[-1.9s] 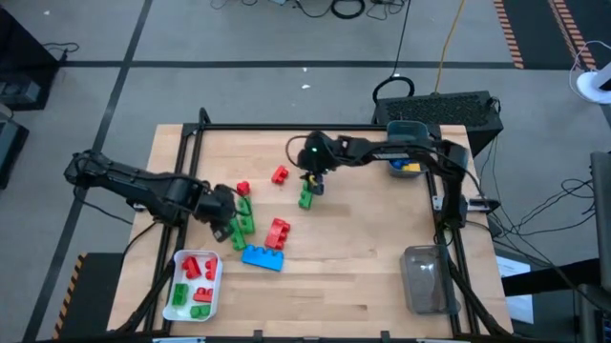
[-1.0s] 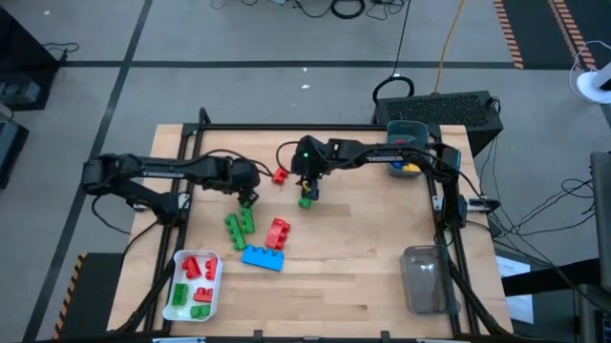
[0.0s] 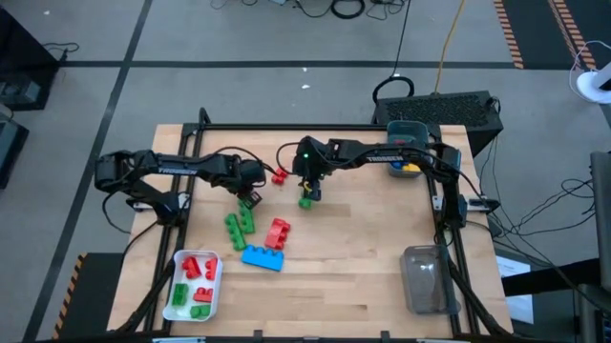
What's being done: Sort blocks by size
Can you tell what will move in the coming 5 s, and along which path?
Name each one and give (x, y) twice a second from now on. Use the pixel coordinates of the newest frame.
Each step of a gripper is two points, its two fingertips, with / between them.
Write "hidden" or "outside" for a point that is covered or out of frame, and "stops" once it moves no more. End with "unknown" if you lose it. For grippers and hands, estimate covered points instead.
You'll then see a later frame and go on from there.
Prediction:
small red block: hidden hidden hidden (217, 246) (211, 264) (207, 280) (206, 283) stops
robot's left gripper: (242, 187)/(246, 190) (235, 186)/(238, 189) (229, 203)/(232, 207) (208, 247)/(211, 250) (191, 269)/(193, 274) (192, 275)/(195, 280) (193, 260)/(198, 271) (223, 218)/(228, 228) (254, 190)/(259, 201) (269, 173)/(273, 183) (278, 167)/(283, 175)
robot's right gripper: (298, 184)/(299, 176) (296, 183)/(297, 174) (291, 168)/(289, 159) (285, 165)/(282, 157) (284, 168)/(280, 161) (283, 171)/(279, 163) (284, 171)/(281, 163) (294, 153)/(293, 145) (318, 149)/(318, 143) (337, 176)/(338, 170) (342, 202)/(344, 196)

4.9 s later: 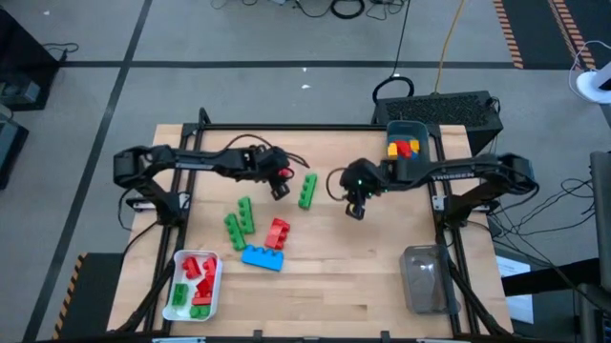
robot's left gripper: (280, 169)/(285, 178) (276, 164)/(281, 172) (278, 170)/(282, 176) (280, 171)/(281, 173) (268, 170)/(269, 172) (248, 189)/(249, 191) (261, 176)/(265, 182) (266, 159)/(276, 167) (263, 158)/(274, 164) (279, 167)/(287, 173) (286, 172)/(287, 173)
robot's right gripper: (342, 196)/(344, 190) (342, 211)/(344, 205) (341, 213)/(343, 207) (336, 217)/(339, 211) (335, 215)/(337, 209) (319, 214)/(320, 208) (315, 211)/(317, 204) (320, 215)/(322, 209) stops

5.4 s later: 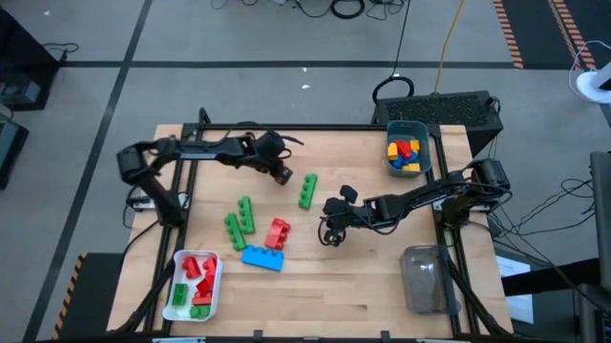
small red two-stud block: (281, 166) (275, 161) (275, 161) (275, 161) (275, 161) (275, 161) (275, 161) (276, 161) (277, 162) (277, 162) (266, 176)
robot's left gripper: (281, 168)/(282, 169) (272, 180)/(272, 180) (271, 180)/(274, 183) (272, 178)/(278, 186) (275, 181)/(280, 188) (276, 171)/(281, 179) (275, 153)/(277, 162) (275, 154)/(275, 164) (274, 158)/(274, 167) (273, 161)/(273, 165) (265, 171)/(266, 175)

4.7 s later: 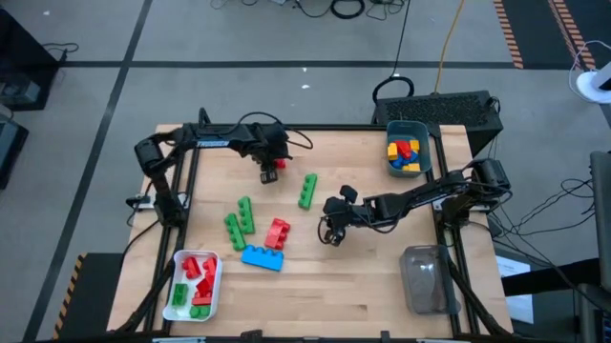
small red two-stud block: (277, 162) (258, 185) (239, 209) (215, 245) (201, 273) (196, 287) stops
robot's left gripper: (273, 163)/(273, 166) (258, 181)/(258, 185) (232, 207)/(232, 211) (209, 238)/(210, 242) (189, 273)/(190, 277) (181, 281)/(183, 293) (209, 257)/(210, 269) (244, 247)/(244, 260) (255, 248)/(253, 259) (259, 251)/(255, 267) (258, 249)/(254, 269)
robot's right gripper: (320, 217)/(323, 211) (306, 219)/(307, 214) (286, 227)/(286, 222) (273, 235)/(274, 230) (270, 245)/(271, 240) (270, 268)/(271, 254) (275, 268)/(276, 253) (292, 263)/(294, 249) (296, 266)/(298, 251) (297, 271)/(300, 257) (298, 272)/(301, 258)

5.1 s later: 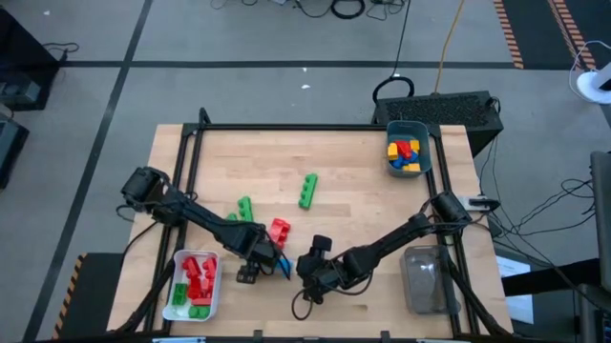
long blue block: (270, 262) (273, 262) (278, 262) (283, 262) (291, 261) (311, 256) (339, 256) (370, 260) (400, 268) (418, 277) (417, 280)
robot's left gripper: (259, 249)/(255, 268) (260, 254)/(259, 264) (264, 256)/(263, 262) (273, 256)/(272, 262) (272, 259)/(271, 266) (276, 240)/(275, 254) (279, 232)/(278, 246) (281, 232)/(279, 245) (283, 232)/(282, 245) (285, 227)/(285, 241) (287, 228)/(286, 242)
robot's right gripper: (298, 273)/(301, 258) (295, 273)/(299, 259) (291, 275)/(295, 258) (288, 274)/(291, 261) (293, 270)/(295, 263) (319, 263)/(322, 255) (344, 265)/(349, 258) (370, 275)/(375, 268) (410, 275)/(418, 271) (429, 291)/(436, 286) (425, 292)/(434, 287)

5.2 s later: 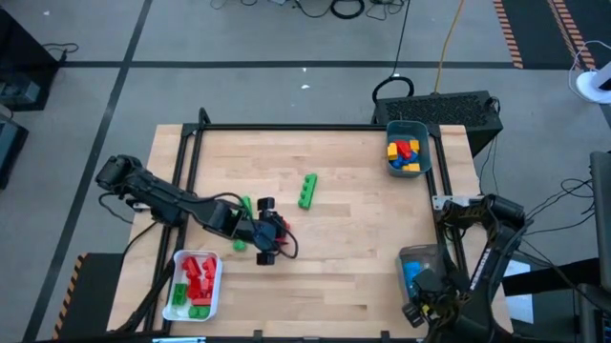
long green block: (307, 191) (307, 191) (307, 191) (308, 191) (313, 191) (326, 223) (335, 249) (340, 259) (341, 261) (345, 254) (393, 269)
robot's left gripper: (287, 225)/(287, 239) (297, 206)/(300, 220) (304, 181)/(316, 195) (302, 185)/(315, 198) (306, 190)/(311, 195) (321, 218)/(321, 222) (332, 247)/(330, 252) (336, 252)/(335, 257) (337, 255)/(336, 260) (337, 247)/(334, 259) (324, 228)/(323, 247)
robot's right gripper: (420, 292)/(431, 284) (396, 279)/(409, 270) (391, 276)/(404, 267) (391, 276)/(403, 267) (389, 276)/(400, 264) (371, 265)/(379, 250) (345, 263)/(349, 247) (342, 269)/(345, 252) (344, 270)/(347, 256) (353, 263)/(356, 255) (396, 274)/(403, 269)

